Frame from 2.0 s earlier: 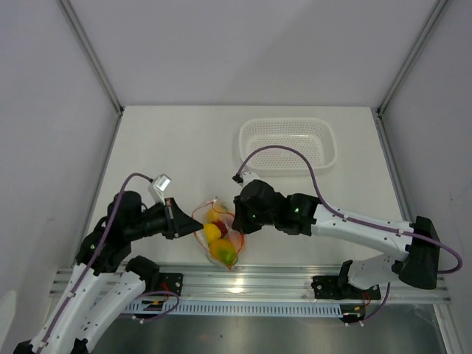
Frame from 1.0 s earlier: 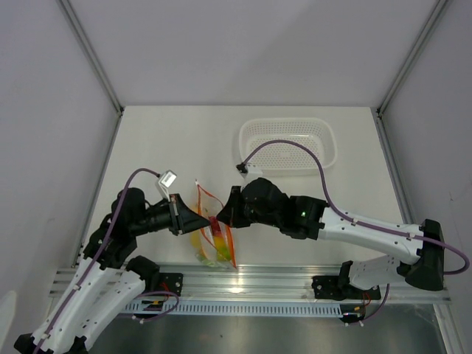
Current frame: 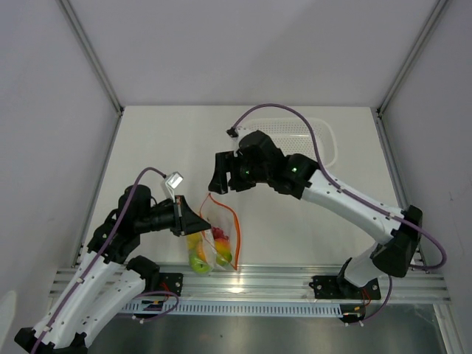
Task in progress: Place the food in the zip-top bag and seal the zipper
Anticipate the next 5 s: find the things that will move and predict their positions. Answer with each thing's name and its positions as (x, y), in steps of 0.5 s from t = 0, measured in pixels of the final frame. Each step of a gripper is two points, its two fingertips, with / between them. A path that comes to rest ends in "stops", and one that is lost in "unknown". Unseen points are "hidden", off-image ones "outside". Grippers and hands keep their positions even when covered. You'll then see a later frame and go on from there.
zip-top bag of fruit: (213, 239) (214, 240) (216, 240) (226, 229) (233, 219) (232, 218) (230, 217) (224, 227) (220, 238) (220, 244) (220, 246)
robot's left gripper: (211, 225)/(211, 225) (211, 225)/(211, 225) (210, 225)/(210, 225) (208, 208)/(216, 214) (225, 192)/(243, 214) (216, 187)/(244, 195) (229, 196)/(233, 197) (226, 206)/(226, 206) (226, 223)/(226, 223) (228, 232)/(228, 232) (228, 233)/(228, 233)
robot's right gripper: (210, 187)/(228, 183) (205, 195)/(218, 193) (209, 199)/(210, 199) (224, 183)/(225, 183) (230, 178)/(231, 179) (235, 175)/(236, 176) (239, 175)/(240, 175) (239, 174)/(263, 175) (255, 210)/(264, 197) (254, 227)/(255, 217) (248, 225)/(248, 225)

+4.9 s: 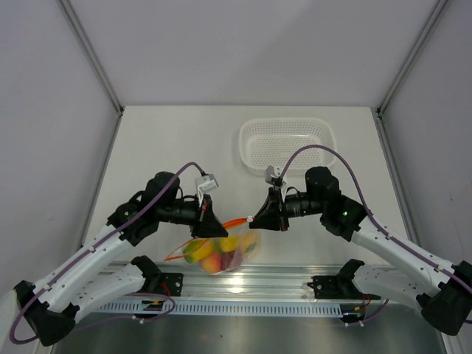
robot's left gripper: (228, 233)/(228, 233) (225, 219)/(229, 236) (232, 215)/(241, 236) (223, 200)/(237, 220) (235, 207)/(245, 226) (240, 220)/(240, 220) (241, 221)/(241, 221) (238, 215)/(244, 225) (249, 210)/(253, 220) (249, 206)/(253, 215) (252, 211)/(254, 216)
robot's right gripper: (249, 225)/(249, 225) (243, 224)/(243, 224) (245, 213)/(245, 213) (247, 216)/(247, 216) (248, 219)/(248, 219) (251, 223)/(251, 222) (250, 223)/(250, 221) (247, 221)/(247, 221) stops

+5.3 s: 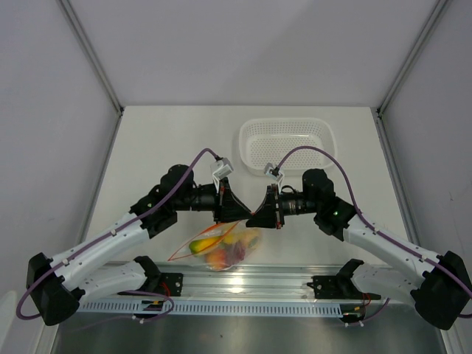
zip-top bag of fruit: (221, 244) (220, 246) (219, 250) (216, 254) (215, 255) (214, 255) (213, 255) (213, 253) stops
robot's left gripper: (252, 213)/(252, 215) (251, 215)/(251, 215) (245, 216)/(245, 216) (240, 220)/(240, 220) (240, 221)/(240, 222) (241, 223)/(242, 223) (242, 224)/(242, 224) (239, 221)/(240, 221) (236, 220)/(236, 220) (231, 224)/(231, 224) (230, 227)/(230, 227)
robot's right gripper: (246, 223)/(246, 223) (246, 223)/(246, 223) (242, 220)/(242, 220) (242, 220)/(242, 220) (244, 230)/(245, 224) (241, 231)/(241, 229) (240, 232)/(240, 232) (237, 227)/(237, 227) (239, 220)/(239, 220) (242, 220)/(242, 220) (237, 223)/(237, 217)

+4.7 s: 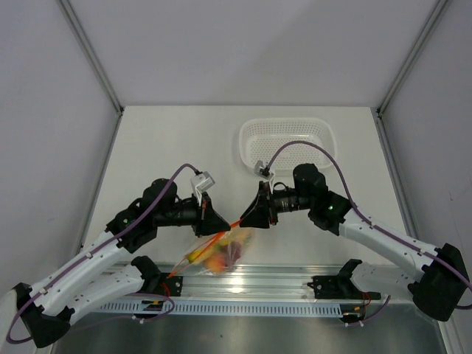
zip-top bag of fruit: (217, 250) (215, 251) (215, 251) (219, 244) (222, 237) (222, 235) (222, 234) (220, 235) (213, 231) (201, 213) (194, 187)
robot's left gripper: (230, 226)/(230, 227) (230, 228)/(230, 228) (230, 228)/(230, 228) (224, 226)/(224, 226) (209, 229)/(210, 230) (193, 233)/(194, 234) (182, 237)/(182, 237) (179, 238)/(179, 238) (152, 224)/(171, 232) (147, 216)/(168, 226) (155, 216)/(175, 226)
robot's right gripper: (239, 223)/(240, 218) (235, 226)/(235, 220) (232, 231)/(232, 231) (234, 221)/(234, 221) (242, 210)/(242, 210) (243, 205)/(243, 205) (245, 203)/(245, 203) (243, 205)/(243, 205) (230, 202)/(230, 202) (204, 175)/(204, 175) (205, 154)/(205, 154)

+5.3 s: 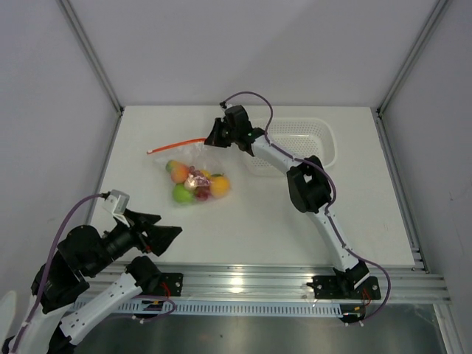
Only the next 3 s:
robot's left gripper: (161, 216)/(180, 226) (165, 217)/(184, 227) (170, 218)/(188, 228) (187, 213)/(205, 222) (215, 213)/(226, 224) (222, 215)/(224, 229) (218, 210)/(214, 227)
robot's right gripper: (206, 144)/(206, 144) (213, 149)/(213, 149) (203, 151)/(220, 151) (210, 136)/(231, 133) (252, 165)/(274, 160) (277, 216)/(291, 208) (276, 216)/(289, 212)

